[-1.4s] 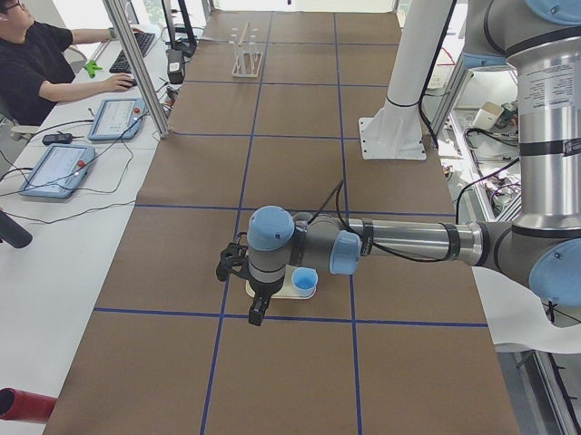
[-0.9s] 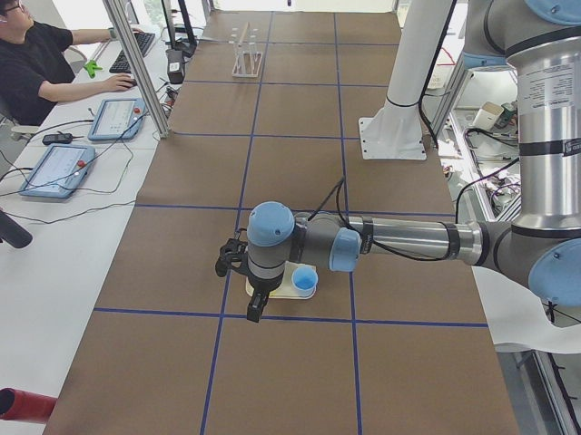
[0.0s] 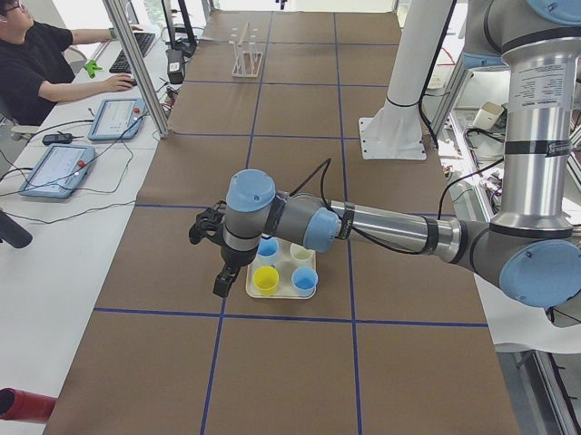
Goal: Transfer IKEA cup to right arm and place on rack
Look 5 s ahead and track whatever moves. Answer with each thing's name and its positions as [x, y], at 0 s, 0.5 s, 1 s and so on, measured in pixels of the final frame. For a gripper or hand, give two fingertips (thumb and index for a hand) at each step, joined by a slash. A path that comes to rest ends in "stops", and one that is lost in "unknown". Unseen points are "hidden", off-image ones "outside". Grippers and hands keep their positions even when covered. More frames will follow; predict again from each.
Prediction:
hand on the right: [133, 34]/[143, 31] [132, 35]/[140, 31] [130, 35]/[137, 32] [129, 36]/[135, 33] [134, 39]/[142, 38] [136, 41]/[145, 40] [136, 41]/[145, 41] [136, 41]/[145, 41] [134, 43]/[143, 43] [129, 48]/[137, 47] [123, 53]/[132, 51]
robot's left gripper: [224, 294]/[242, 266] [210, 283]/[230, 257] [230, 296]/[248, 271] [244, 312]/[256, 285] [253, 303]/[263, 276] [258, 296]/[265, 279] [261, 290]/[261, 289] [247, 291]/[248, 290] [233, 271]/[233, 270] [223, 195]/[223, 194] [246, 135]/[246, 134]
robot's right gripper: [283, 11]/[278, 5] [283, 20]/[277, 15] [288, 33]/[282, 29] [289, 40]/[283, 35] [289, 40]/[283, 35] [288, 40]/[283, 36] [289, 40]/[283, 36] [287, 42]/[281, 37] [279, 52]/[269, 48] [273, 77]/[259, 72] [273, 98]/[258, 93]

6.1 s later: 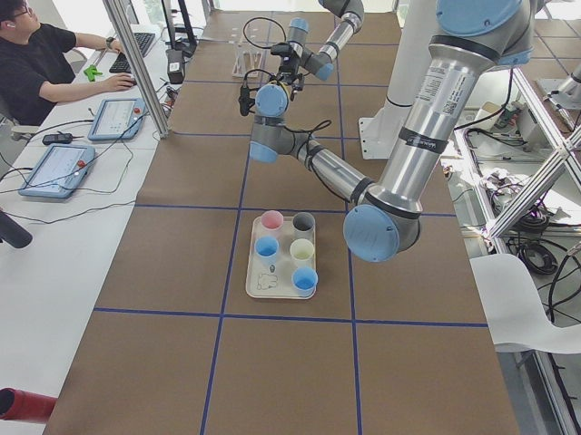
yellow cup: [281, 92] [285, 92] [288, 91] [289, 92] [290, 92] [290, 92] [290, 92] [277, 88] [264, 83] [252, 76] [239, 55]
hand on the right: [123, 53]/[132, 51] [123, 53]/[132, 51] [123, 53]/[132, 51] [130, 48]/[139, 46] [136, 43]/[145, 42] stops
robot's left gripper: [276, 104]/[276, 103] [279, 102]/[279, 101] [286, 102]/[286, 101] [291, 103]/[291, 102] [290, 104]/[290, 103] [290, 104]/[290, 103] [290, 104]/[290, 103] [288, 111]/[288, 95] [271, 121]/[272, 96] [247, 151]/[252, 126] [217, 191]/[230, 168]
robot's right gripper: [292, 100]/[272, 99] [300, 99]/[280, 98] [303, 99]/[282, 99] [303, 99]/[282, 99] [303, 99]/[282, 99] [302, 101]/[285, 100] [301, 101]/[286, 101] [301, 101]/[286, 101] [289, 99]/[274, 98] [261, 82]/[249, 78] [247, 57]/[234, 49]

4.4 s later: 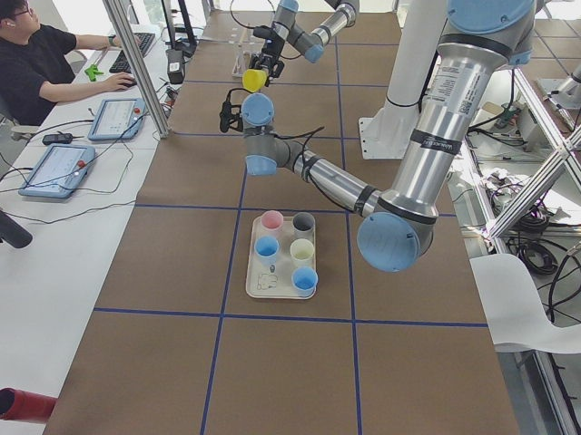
yellow cup: [254, 80] [242, 60] [232, 41] [226, 27] [220, 13] [223, 21] [226, 29] [228, 30] stops
robot's left gripper: [253, 143]/[256, 118] [225, 183]/[236, 160] [206, 208]/[224, 189] [210, 213]/[228, 193] stops
robot's right gripper: [266, 87]/[254, 83] [250, 63]/[237, 55] [236, 33]/[222, 25] [225, 9]/[212, 6] [222, 6]/[211, 8] [224, 16]/[214, 18] [228, 23]/[218, 25] [230, 24]/[220, 27] [229, 23]/[219, 25] [230, 21]/[221, 24] [234, 21]/[225, 24]

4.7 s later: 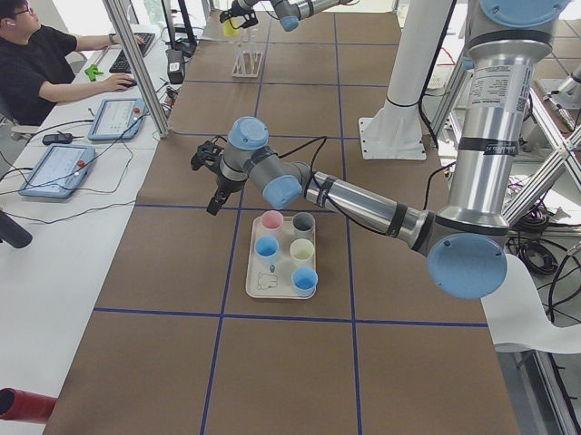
yellow cup: [230, 27] [232, 30] [234, 33] [233, 42] stops
hand on the left: [126, 76]/[135, 78] [126, 76]/[135, 78] [126, 76]/[135, 78] [126, 76]/[135, 78] [126, 76]/[135, 78] [126, 76]/[135, 78] [126, 76]/[135, 78] [119, 73]/[128, 74] [103, 67]/[112, 67] [65, 82]/[71, 84] [42, 100]/[48, 104]
hand on the right: [136, 43]/[145, 42] [136, 43]/[145, 42] [136, 43]/[145, 42] [136, 43]/[145, 42] [136, 43]/[145, 42] [136, 43]/[146, 40] [136, 42]/[146, 39] [135, 41]/[143, 38] [131, 38]/[138, 33] [102, 22]/[107, 16] [77, 13]/[79, 7]
robot's left gripper: [214, 212]/[229, 191] [214, 213]/[229, 191] [214, 213]/[229, 192] [214, 213]/[229, 192] [214, 213]/[229, 192] [214, 215]/[229, 194] [223, 241]/[238, 220] [240, 263]/[250, 239] [260, 265]/[267, 242] [261, 264]/[264, 253] [260, 260]/[260, 259]
robot's right gripper: [232, 20]/[223, 23] [235, 22]/[226, 25] [237, 27]/[228, 30] [238, 29]/[228, 34] [238, 28]/[227, 33] [239, 20]/[225, 22] [251, 33]/[234, 25] [270, 62]/[254, 52] [280, 73]/[265, 63] stops

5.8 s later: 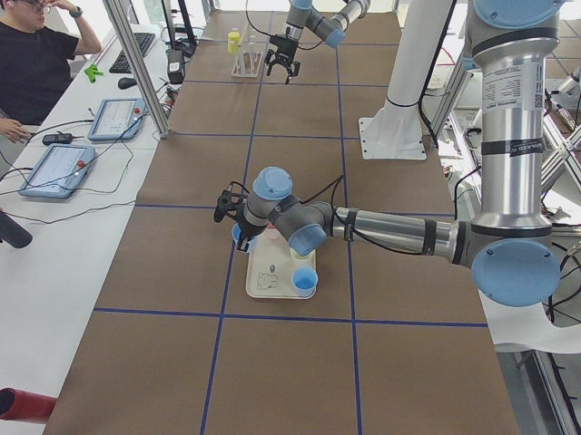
robot's left gripper: [242, 243]/[242, 243] [238, 193]/[238, 192] [253, 137]/[253, 137] [273, 110]/[273, 109] [286, 96]/[286, 96] [294, 97]/[294, 97] [298, 101]/[298, 101] [297, 106]/[297, 105] stops
robot's right gripper: [286, 85]/[269, 77] [289, 97]/[272, 91] [301, 103]/[282, 99] [308, 107]/[288, 103] [311, 107]/[291, 103] stops

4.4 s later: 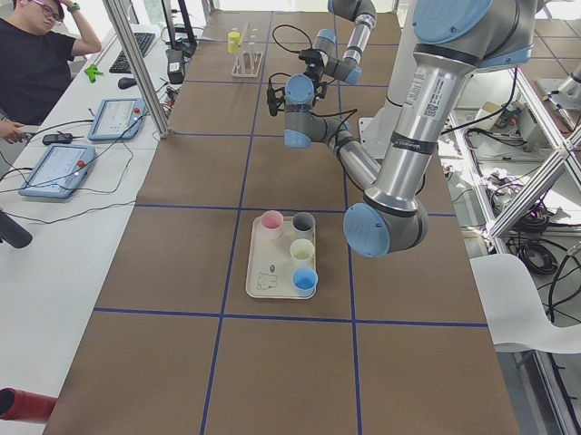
light blue cup: hidden hidden hidden hidden hidden hidden hidden [249, 59] [235, 31] [227, 16] [225, 14]
hand on the left: [23, 124]/[30, 134] [23, 125]/[28, 134] [21, 126]/[25, 135] [13, 129]/[17, 138] [6, 132]/[9, 141] [6, 133]/[9, 142] [10, 133]/[13, 141] stops
robot's left gripper: [298, 106]/[298, 105] [298, 106]/[298, 106] [298, 107]/[298, 106] [299, 106]/[298, 105] [297, 115]/[295, 93] [282, 127]/[282, 103] [263, 144]/[269, 123] [238, 177]/[252, 159] [234, 189]/[250, 170] [237, 192]/[252, 173] [238, 196]/[253, 177]
robot's right gripper: [312, 106]/[293, 103] [312, 106]/[293, 103] [309, 106]/[294, 104] [309, 106]/[294, 104] [308, 106]/[294, 104] [295, 106]/[281, 102] [275, 99]/[262, 92] [256, 64]/[243, 55] [238, 31]/[226, 23] [229, 12]/[219, 9] [226, 7]/[217, 9]

